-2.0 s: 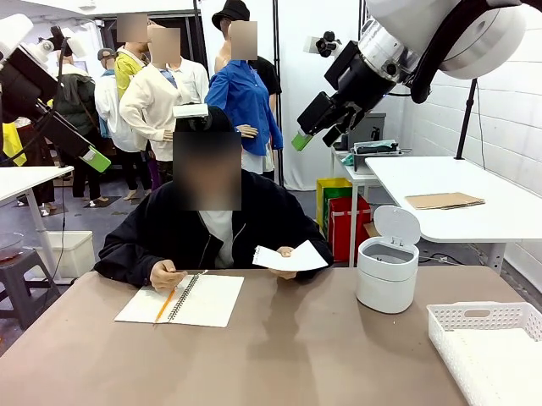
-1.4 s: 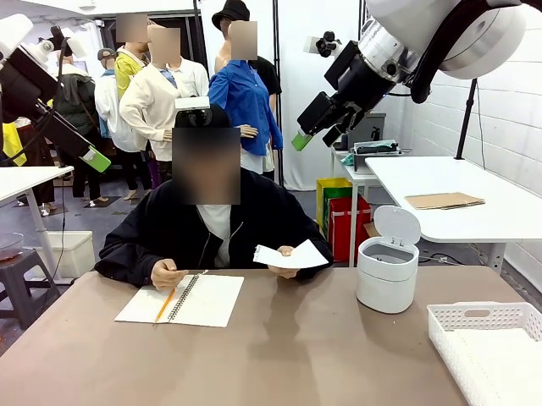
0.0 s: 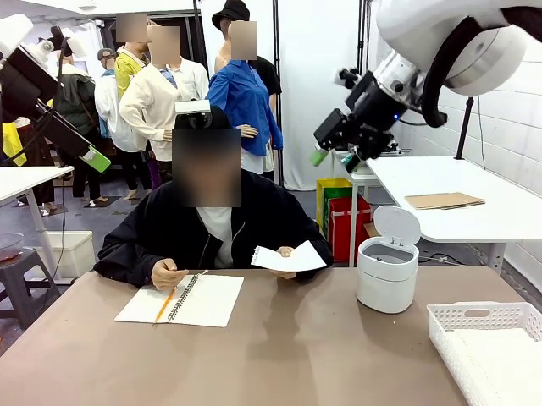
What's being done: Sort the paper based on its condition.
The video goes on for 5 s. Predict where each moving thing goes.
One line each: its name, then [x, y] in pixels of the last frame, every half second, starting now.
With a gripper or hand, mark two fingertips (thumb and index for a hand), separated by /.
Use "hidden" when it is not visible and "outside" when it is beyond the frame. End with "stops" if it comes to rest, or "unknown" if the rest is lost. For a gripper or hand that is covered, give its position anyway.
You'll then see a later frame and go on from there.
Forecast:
robot's right gripper: [347, 175]/[315, 166] [347, 224]/[313, 201] [338, 237]/[306, 210] [338, 248]/[308, 219] [329, 272]/[304, 239] [309, 276]/[289, 241] [307, 273]/[287, 238] [301, 270]/[287, 245] [294, 262]/[291, 256] [292, 259]/[292, 259] [293, 261]/[292, 261]

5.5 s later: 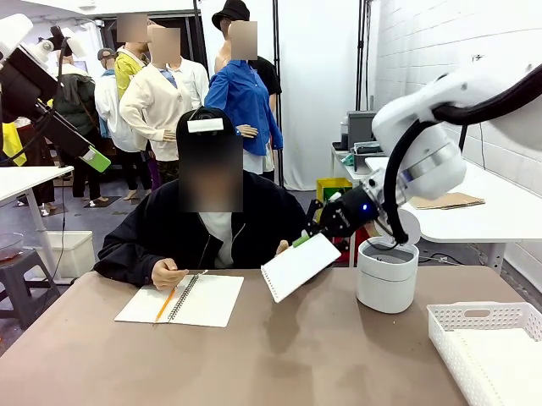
loose white notebook sheet: [300, 266] [313, 236] [379, 238] [444, 240] [516, 315] [525, 352] [520, 354] [514, 357] [508, 360] [508, 363] [512, 366]
open spiral notebook: [181, 299] [181, 299] [171, 298] [162, 296] stops
orange pencil: [166, 304] [164, 305] [173, 290] [182, 274] [189, 275] [192, 273] [186, 277] [186, 270] [185, 262] [183, 259] [182, 258]
hand on the left: [175, 269]/[188, 271] [167, 297]/[153, 308] [178, 287]/[174, 297] [189, 277]/[196, 286] [196, 280]/[202, 287] [201, 278]/[206, 285] [193, 282]/[197, 288] [193, 275]/[197, 281] [192, 268]/[197, 274] [191, 265]/[196, 271] [188, 263]/[194, 270]
hand on the right: [279, 251]/[276, 267] [229, 288]/[231, 300] [222, 282]/[221, 295] [215, 276]/[211, 289] stops
robot's right gripper: [294, 251]/[294, 251] [308, 220]/[308, 220] [376, 212]/[376, 211] [439, 222]/[439, 221] [501, 290]/[500, 290] [509, 321]/[508, 321] [505, 324]/[504, 324] [493, 354]/[493, 354] [490, 346]/[489, 346] [502, 345]/[486, 344] outside/[509, 324]

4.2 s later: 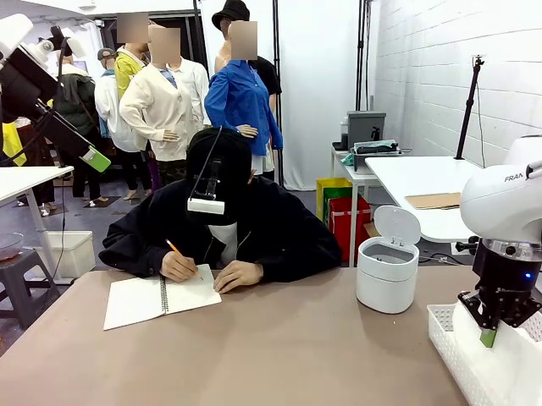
open spiral notebook: [162, 296] [162, 296] [162, 296] [164, 297] [173, 302] stops
hand on the left: [192, 266]/[197, 271] [190, 264]/[195, 271] [187, 263]/[191, 270] [182, 263]/[186, 270] [187, 266]/[191, 273] [190, 264]/[194, 271] [185, 263]/[189, 270] [187, 260]/[190, 267] [188, 260]/[191, 267] [185, 263]/[188, 271] [184, 263]/[187, 270]
robot's right gripper: [490, 346]/[489, 346] [522, 340]/[494, 340] outside/[508, 311] outside/[491, 287] outside/[491, 287] [519, 267]/[473, 278] [425, 218]/[394, 233] [359, 171]/[330, 179] [330, 145]/[303, 152] stops

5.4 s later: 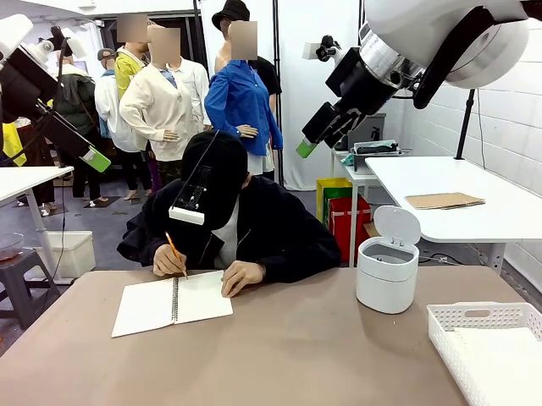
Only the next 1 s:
orange pencil: [176, 255] [176, 255] [187, 255]
hand on the left: [183, 262]/[185, 270] [183, 262]/[185, 270] [194, 261]/[197, 268]

